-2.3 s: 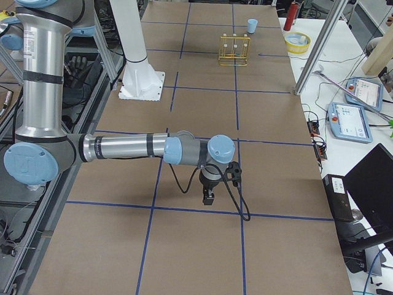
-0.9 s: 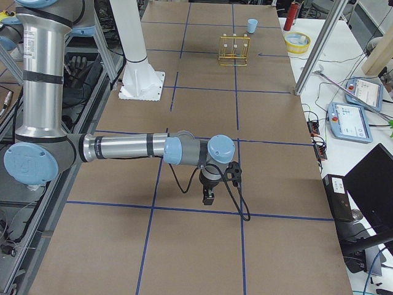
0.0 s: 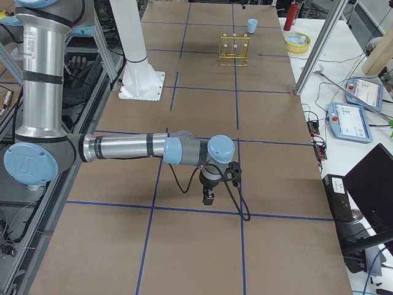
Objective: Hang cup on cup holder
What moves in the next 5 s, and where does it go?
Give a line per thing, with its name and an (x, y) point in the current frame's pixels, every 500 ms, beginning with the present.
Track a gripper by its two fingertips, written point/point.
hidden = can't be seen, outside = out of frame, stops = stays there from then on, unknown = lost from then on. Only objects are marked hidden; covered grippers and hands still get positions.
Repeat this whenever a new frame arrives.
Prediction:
light blue cup: (252, 26) (252, 26) (252, 26) (252, 26) (252, 26) (252, 26) (252, 26) (252, 26) (252, 26) (254, 23) (261, 17)
robot's left gripper: (240, 6)/(241, 11) (242, 14)/(245, 19) (242, 22)/(245, 27) (243, 25)/(246, 30) (243, 28)/(246, 34) (241, 29)/(245, 34) (244, 28)/(247, 34) (246, 27)/(250, 33) (247, 26)/(250, 32) (248, 27)/(251, 32) (252, 23)/(255, 28)

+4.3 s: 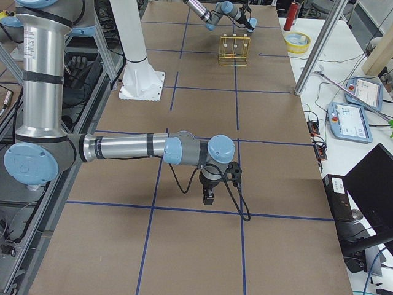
light blue cup: (252, 25) (258, 19) (265, 12) (271, 7) (272, 5) (272, 5) hidden hidden hidden hidden hidden
robot's left gripper: (247, 27)/(251, 32) (250, 25)/(253, 30) (258, 18)/(261, 22) (267, 9)/(269, 13) (269, 10)/(271, 12) (268, 11)/(272, 8) (267, 7)/(272, 0) (264, 2)/outside outside outside (257, 2)/outside

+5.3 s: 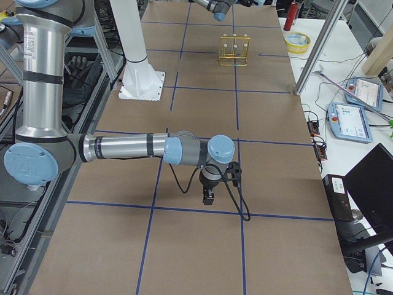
light blue cup: (259, 1) (257, 8) (254, 16) (253, 20) (252, 24) (251, 27) (252, 28) stops
robot's left gripper: (256, 7)/outside (253, 17)/(259, 8) (251, 22)/(257, 14) (249, 28)/(255, 21) (249, 31)/(254, 25) (249, 32)/(254, 26) (250, 33)/(255, 27) (249, 35)/(254, 29) stops

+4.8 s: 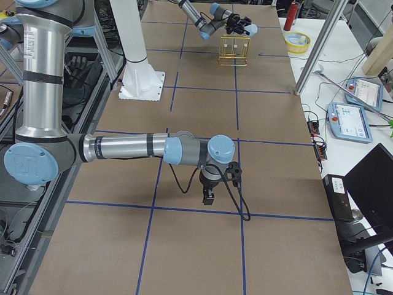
light blue cup: (250, 31) (249, 31) (249, 31) (248, 32) (245, 37) stops
robot's left gripper: (248, 37)/(252, 31) (247, 37)/(252, 31) (246, 37)/(251, 31) (246, 37)/(251, 31) (245, 38)/(251, 30) (245, 37)/(251, 29) (247, 32)/(254, 24) (254, 21)/(261, 11) (256, 13)/(264, 1) (258, 10)/outside (260, 5)/outside

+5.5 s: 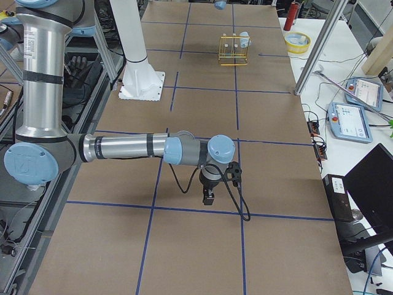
robot's left gripper: (261, 1)/outside outside/(262, 2) (250, 3)/(252, 9) (240, 4)/(240, 11) (227, 1)/(226, 7) (221, 0)/(219, 5) outside/(219, 1) outside stops

